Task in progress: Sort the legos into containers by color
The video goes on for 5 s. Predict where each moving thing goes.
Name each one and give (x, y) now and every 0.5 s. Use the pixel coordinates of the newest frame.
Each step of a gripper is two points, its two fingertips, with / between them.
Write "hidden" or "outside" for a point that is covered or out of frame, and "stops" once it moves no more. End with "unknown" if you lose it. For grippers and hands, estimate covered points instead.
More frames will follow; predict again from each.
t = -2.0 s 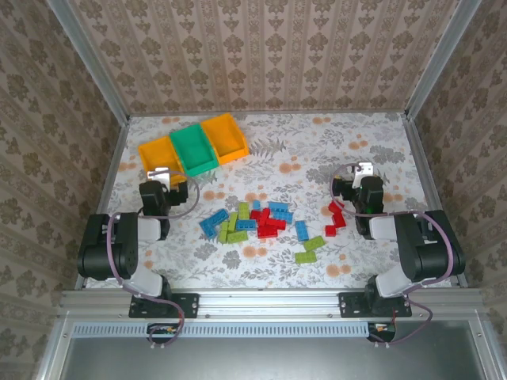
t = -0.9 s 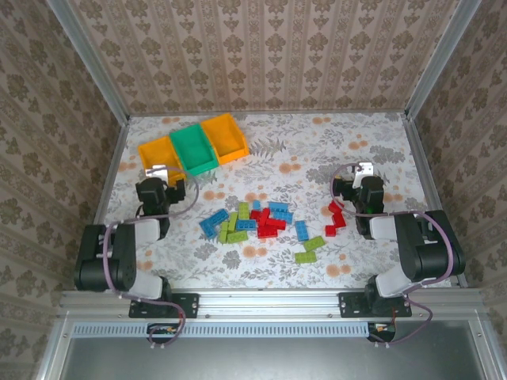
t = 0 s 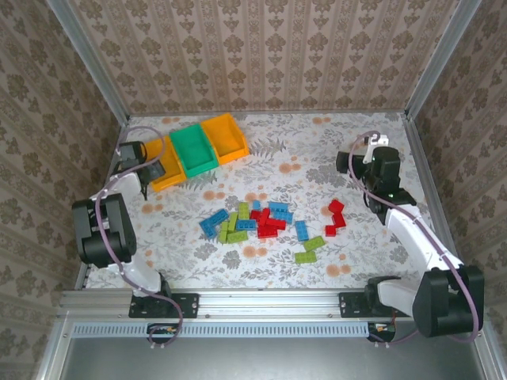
orange bin: (162, 163) (168, 161) (204, 162) (217, 165) (230, 168) (242, 170) stops
green bin: (194, 150) (200, 150) (239, 159) (252, 163) (266, 166) (277, 169) stops
orange bin: (225, 139) (231, 138) (274, 157) (288, 162) (302, 166) (314, 169) stops
robot's left gripper: (133, 179)/(155, 169) (153, 174)/(158, 171) (189, 170)/(192, 169) (200, 170)/(205, 169) (214, 173)/(220, 173) (222, 180)/(232, 181) (215, 180)/(232, 180) (209, 186)/(227, 186) (203, 192)/(224, 193) (203, 198)/(225, 199) (208, 199)/(230, 202)
robot's right gripper: (344, 153)/(372, 155) (338, 188)/(364, 194) (329, 200)/(354, 207) (326, 201)/(348, 208) (327, 203)/(346, 209) (328, 204)/(344, 209) (329, 203)/(341, 206) (327, 198)/(338, 200) (321, 183)/(331, 185) (315, 182)/(324, 184) (307, 175)/(316, 177)

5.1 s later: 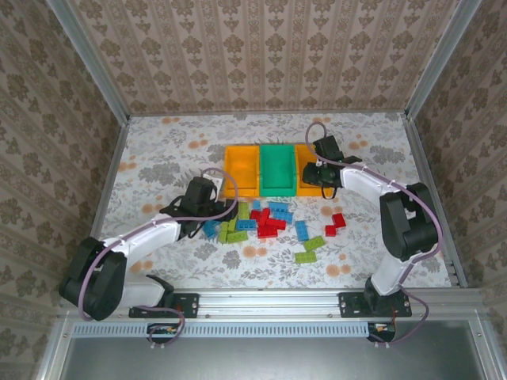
blue brick: (301, 230) (301, 230) (301, 230) (301, 230) hidden hidden hidden (273, 172) stops
robot's left gripper: (212, 200)/(233, 204) (220, 202)/(240, 210) (220, 201)/(241, 210) (213, 202)/(236, 210) (211, 203)/(235, 211) (211, 203)/(234, 211) (210, 204)/(234, 212) (210, 206)/(233, 213) (211, 205)/(234, 213) (215, 208)/(238, 217) (215, 209)/(239, 217)
robot's right gripper: (307, 177)/(316, 178) (304, 178)/(318, 181) (296, 181)/(315, 182) (296, 216)/(314, 213) (295, 236)/(308, 233) (288, 211)/(296, 210) (261, 168)/(270, 167) (266, 169)/(284, 168) (302, 196)/(324, 195) (332, 221)/(353, 225) (331, 222)/(340, 223)

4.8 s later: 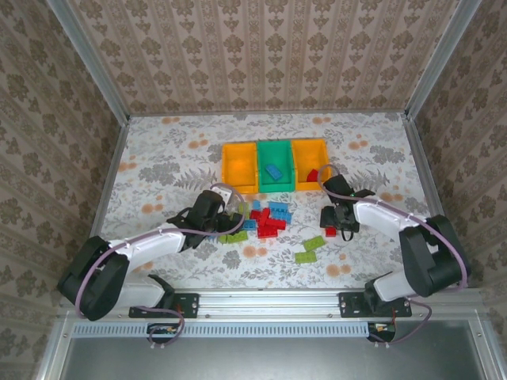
blue brick: (208, 229) (208, 229) (208, 229) (208, 229) hidden hidden hidden hidden (261, 160) hidden hidden
robot's left gripper: (215, 208)/(238, 217) (216, 207)/(240, 216) (220, 206)/(244, 216) (191, 218)/(219, 218) (190, 232)/(216, 228) (196, 232)/(214, 228) (199, 230)/(207, 228) (208, 196)/(216, 196) (271, 156)/(278, 158) (270, 159)/(281, 161) (259, 160)/(277, 162)
robot's right gripper: (328, 222)/(347, 225) (331, 208)/(339, 209) (306, 159)/(314, 160) (299, 160)/(316, 162) (296, 161)/(316, 163) (299, 158)/(320, 160) (305, 167)/(326, 169) (300, 191)/(321, 189) (290, 209)/(310, 205) (280, 212)/(299, 205) (275, 209)/(288, 202)

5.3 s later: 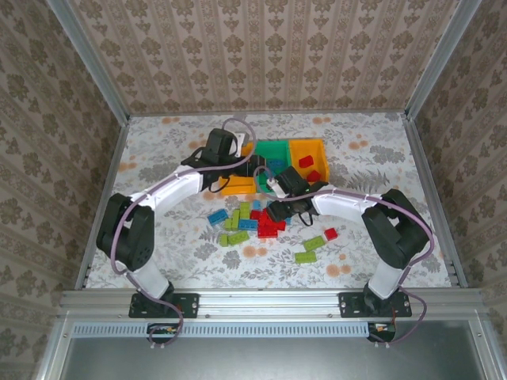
robot's left gripper: (243, 163)/(262, 164) (231, 181)/(250, 180) (224, 187)/(243, 187) (212, 203)/(233, 202) (204, 216)/(227, 215) (203, 218)/(224, 218) (203, 222)/(224, 223) (204, 222)/(224, 222) (197, 217)/(219, 218) (200, 217)/(221, 219) (202, 221)/(221, 224)
robot's right gripper: (272, 213)/(285, 204) (272, 208)/(279, 204) (277, 207)/(282, 203) (271, 177)/(276, 174) (277, 173)/(285, 171) (276, 176)/(290, 172) (278, 175)/(293, 171) (280, 175)/(295, 172) stops

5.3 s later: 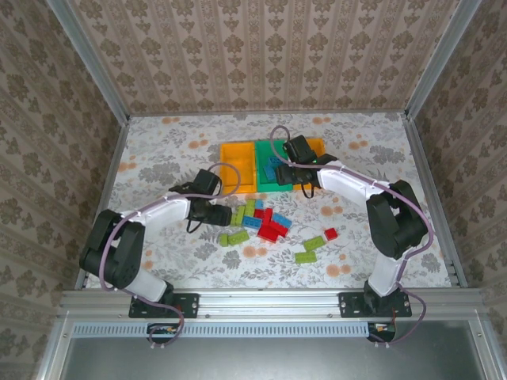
red brick: (279, 229) (279, 229) (279, 229) (280, 229) (280, 229) (277, 228) (287, 208) (300, 184) (308, 168) (305, 170) (302, 172)
robot's left gripper: (205, 216)/(225, 219) (213, 216)/(223, 219) (218, 206)/(225, 207) (270, 164)/(276, 165) (275, 163)/(286, 164) (268, 164)/(290, 168) (264, 170)/(286, 174) (259, 173)/(282, 178) (254, 193)/(278, 203) (256, 224)/(280, 236) (252, 231)/(277, 242)
robot's right gripper: (282, 175)/(298, 173) (284, 174)/(300, 172) (286, 177)/(302, 175) (292, 195)/(309, 193) (287, 220)/(302, 215) (279, 238)/(293, 230) (282, 231)/(288, 227) (295, 209)/(300, 207) (308, 169)/(314, 170) (303, 164)/(312, 164) (301, 164)/(317, 165)

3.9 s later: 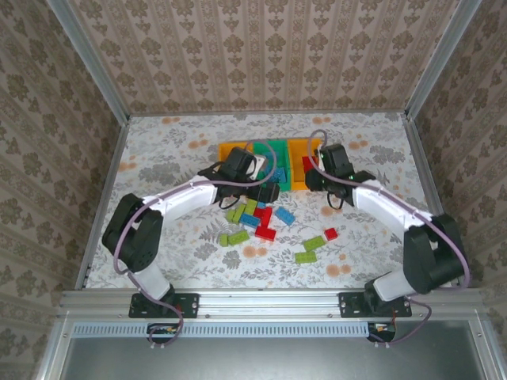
red brick: (309, 167) (306, 169) (303, 171) (300, 173) (300, 173) hidden (299, 173) stops
red brick: (265, 234) hidden hidden hidden hidden hidden hidden (309, 163) stops
lime green brick: (238, 237) (235, 240) (231, 242) (227, 248) (226, 256) stops
robot's left gripper: (252, 185)/(275, 192) (255, 218)/(279, 229) (252, 231)/(277, 243) (252, 232)/(275, 242) (260, 232)/(273, 238) (286, 191)/(300, 199) (301, 159)/(312, 163) (298, 158)/(318, 164) (280, 158)/(302, 169) (265, 166)/(287, 179) (257, 173)/(279, 187)
robot's right gripper: (309, 178)/(315, 178) (303, 164)/(312, 164) (300, 164)/(316, 165) (304, 164)/(322, 166) (310, 171)/(329, 173) (325, 185)/(346, 188) (329, 199)/(351, 205) (324, 214)/(343, 224) (312, 228)/(328, 243) (310, 239)/(324, 254) (309, 238)/(321, 250)

